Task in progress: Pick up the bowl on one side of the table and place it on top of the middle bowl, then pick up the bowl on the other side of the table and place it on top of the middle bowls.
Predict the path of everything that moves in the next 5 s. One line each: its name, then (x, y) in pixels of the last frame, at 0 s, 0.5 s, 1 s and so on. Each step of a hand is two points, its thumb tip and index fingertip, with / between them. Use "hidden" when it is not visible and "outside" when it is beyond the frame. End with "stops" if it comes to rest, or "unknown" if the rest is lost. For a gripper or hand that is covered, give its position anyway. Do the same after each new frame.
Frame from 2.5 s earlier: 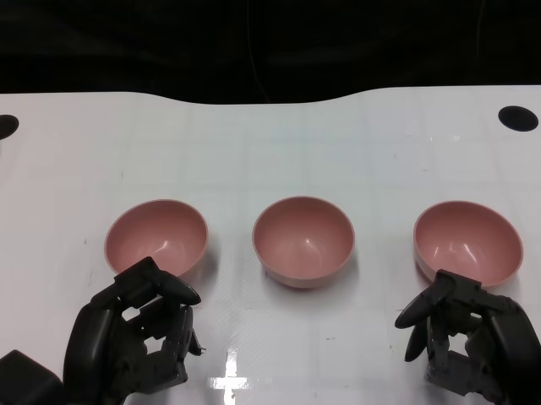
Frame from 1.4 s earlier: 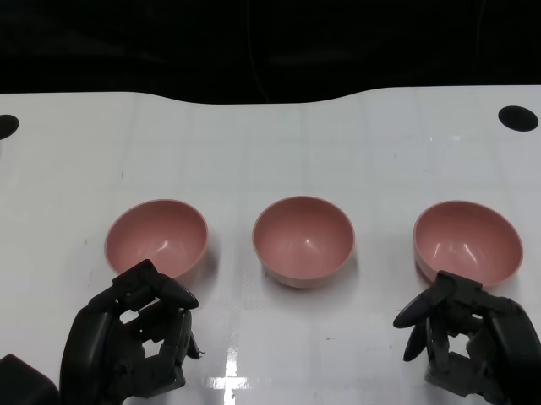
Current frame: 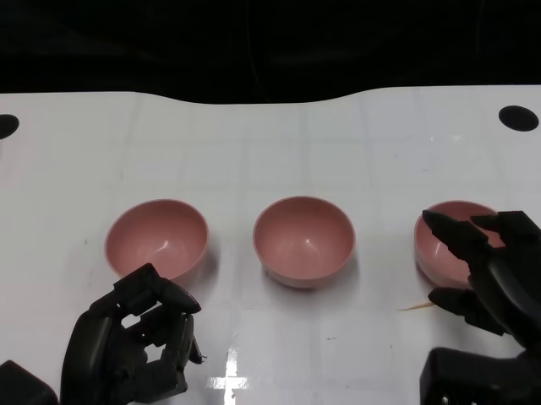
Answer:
pink bowl: (467, 246) (473, 243) (465, 235) (432, 202) (367, 170) (318, 184) (308, 216) (307, 232) stops
left robot hand: (201, 363)/(200, 310) (204, 359)/(203, 305) (208, 357)/(206, 303) (210, 357)/(208, 303) (210, 357)/(209, 304) (212, 358)/(211, 305) (215, 358)/(214, 305) stops
right robot hand: (429, 295)/(423, 213) (437, 301)/(431, 232) (434, 285)/(430, 238) (403, 249)/(403, 215) (350, 225)/(348, 189) (314, 239)/(307, 203) (310, 269)/(296, 234) (310, 285)/(287, 249) (312, 279)/(280, 219) (320, 274)/(288, 195) (335, 276)/(304, 180)

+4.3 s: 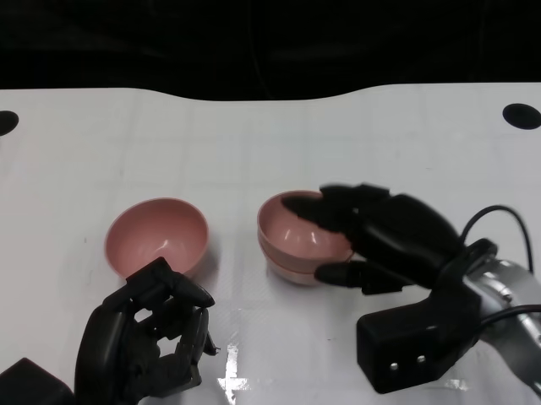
pink bowl: (156, 245) (156, 245) (156, 245) (156, 245) (156, 245) (156, 245) (156, 245) (151, 240) (153, 223) (187, 201) (245, 193)
left robot hand: (215, 354)/(214, 303) (216, 355)/(216, 304) (210, 353)/(208, 300) (209, 345)/(203, 293) (203, 334)/(200, 278) (188, 325)/(194, 257) (173, 315)/(188, 235) (166, 297)/(180, 239) (171, 274)/(176, 243) (198, 257)/(199, 227) (241, 248)/(247, 217)
right robot hand: (314, 273)/(281, 201) (329, 275)/(298, 186) (366, 302)/(337, 213) (397, 323)/(369, 251) (405, 333)/(382, 274) (407, 346)/(391, 296) (408, 359)/(400, 317) (408, 364)/(402, 325) (405, 364)/(400, 324) (401, 365)/(396, 326) (399, 366)/(394, 328)

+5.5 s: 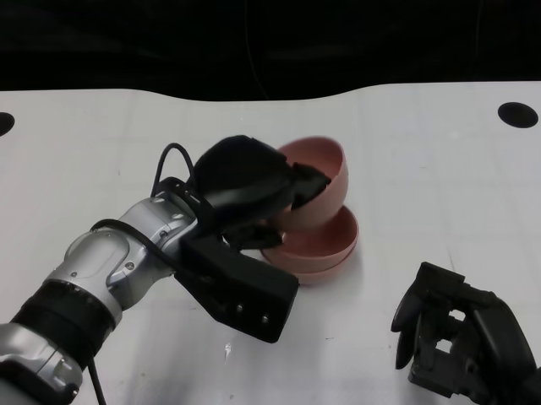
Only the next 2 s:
pink bowl: (303, 184) (305, 207) (307, 226) stops
left robot hand: (283, 240)/(295, 208) (287, 249)/(325, 195) (284, 257)/(339, 179) (254, 274)/(288, 181) (222, 302)/(235, 234)

